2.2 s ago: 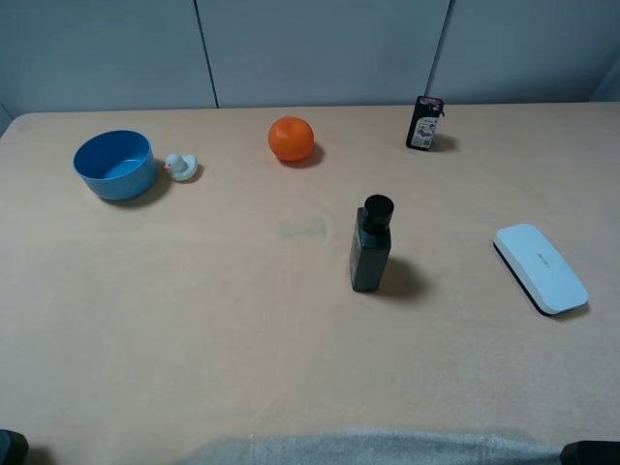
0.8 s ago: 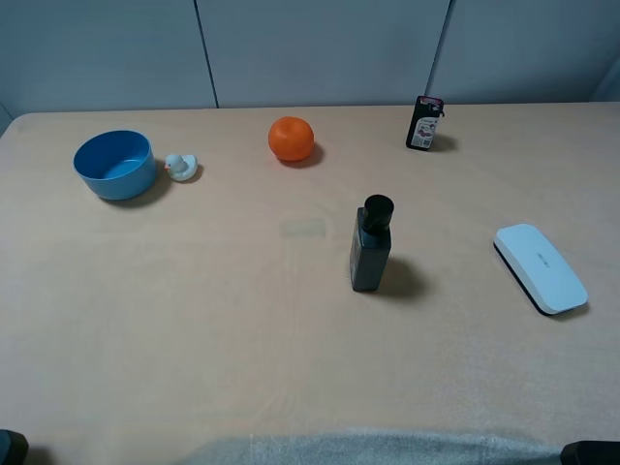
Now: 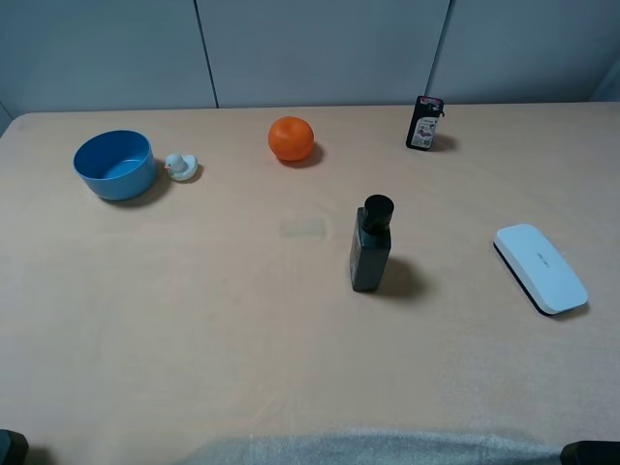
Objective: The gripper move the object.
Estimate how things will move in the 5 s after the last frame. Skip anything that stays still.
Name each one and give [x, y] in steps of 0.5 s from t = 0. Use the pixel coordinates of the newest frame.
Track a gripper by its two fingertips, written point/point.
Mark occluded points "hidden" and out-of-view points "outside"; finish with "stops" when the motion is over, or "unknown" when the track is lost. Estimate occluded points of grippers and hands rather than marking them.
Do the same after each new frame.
black robot gripper: outside outside [559, 157]/[609, 148] [503, 106]/[586, 95] [508, 147]/[589, 130] [503, 194]/[580, 176] [500, 232]/[574, 215] [506, 260]/[579, 244] [503, 268]/[574, 252] [505, 263]/[575, 248] [500, 279]/[568, 263]

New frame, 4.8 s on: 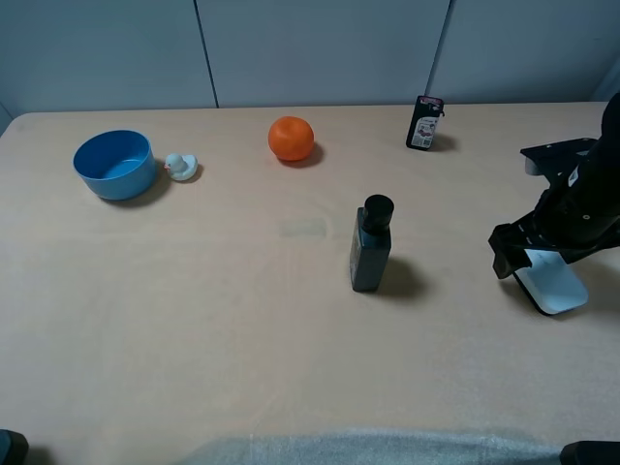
black robot gripper: [500, 278]/[568, 263] [500, 280]/[568, 263] [502, 285]/[569, 267] [506, 283]/[572, 265] [511, 276]/[579, 259] [511, 277]/[579, 261] [509, 282]/[575, 265] [507, 286]/[573, 270] [507, 286]/[573, 270] [513, 285]/[568, 270] [518, 273]/[569, 259]

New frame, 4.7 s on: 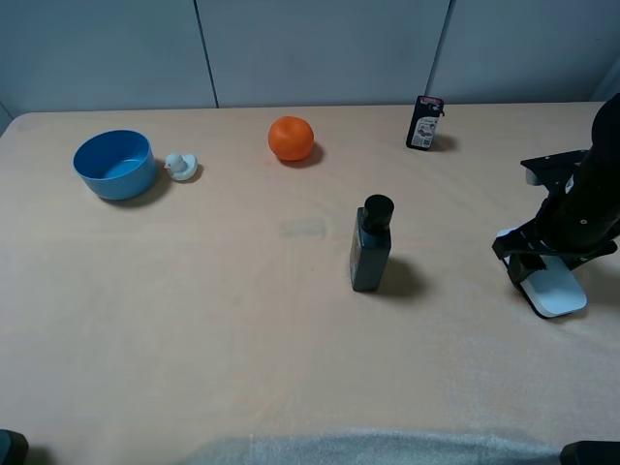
white board eraser with black base: [541, 272] [545, 253] [550, 234] [564, 199] [571, 120] [549, 71] [520, 80] [499, 102] [493, 123] [488, 144] [485, 153]
black robot gripper: [515, 285]/[566, 270] [519, 264]/[571, 249] [523, 242]/[576, 229] [533, 206]/[590, 193] [538, 127]/[599, 112] [519, 80]/[580, 61] [495, 88]/[550, 70] [477, 109]/[525, 93] [472, 129]/[518, 115] [468, 149]/[511, 137] [466, 158]/[507, 146]

